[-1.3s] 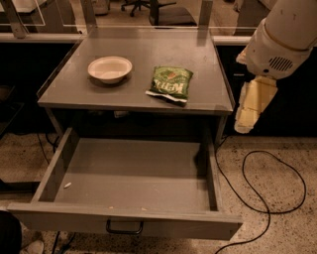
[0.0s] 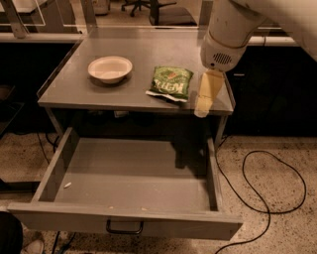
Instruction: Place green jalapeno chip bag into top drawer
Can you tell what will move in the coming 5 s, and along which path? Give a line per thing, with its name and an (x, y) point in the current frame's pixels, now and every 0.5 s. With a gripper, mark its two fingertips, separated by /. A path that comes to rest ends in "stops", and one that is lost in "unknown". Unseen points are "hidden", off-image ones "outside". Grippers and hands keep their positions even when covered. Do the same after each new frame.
robot gripper with yellow fingers: (200, 115)/(204, 57) (188, 106)/(193, 54) (179, 101)/(184, 53) (174, 99)/(179, 54) (173, 98)/(178, 54) (173, 97)/(178, 55) (176, 99)/(180, 59) (178, 99)/(181, 64) (179, 93)/(182, 72) (181, 87)/(182, 81) (182, 86)/(183, 81)

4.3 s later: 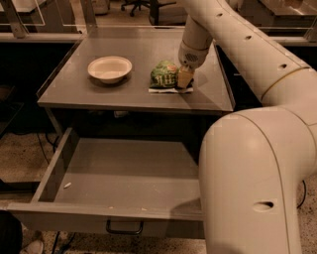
green jalapeno chip bag: (170, 78) (169, 79) (169, 80) (172, 76) (173, 72) (177, 81) (179, 85) (174, 105) (169, 125) (164, 140) (158, 155)
robot gripper with yellow fingers: (181, 87)/(182, 80) (181, 86)/(182, 82) (183, 84)/(184, 79) (187, 76)/(188, 71) (190, 72)/(191, 68) (196, 80)/(196, 75) (198, 83)/(198, 78) (194, 103)/(194, 97) (190, 123)/(190, 117) (184, 137)/(184, 131) (177, 151)/(177, 146)

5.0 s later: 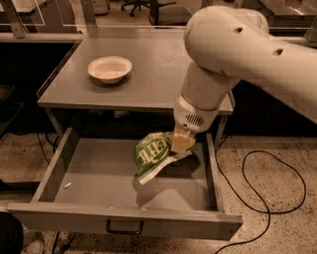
green jalapeno chip bag: (158, 155) (152, 165) (147, 178) (143, 183) (141, 180) (143, 171) (145, 171) (144, 176) (143, 179) (142, 183) (143, 186)
robot gripper with yellow fingers: (177, 151)/(177, 146) (171, 161)/(171, 155) (164, 173)/(164, 168) (158, 179)/(159, 174) (156, 177)/(156, 172) (158, 168)/(158, 163) (158, 169)/(159, 164) (157, 174)/(158, 169) (156, 177)/(157, 172) (156, 183)/(156, 178) (156, 189)/(156, 183)

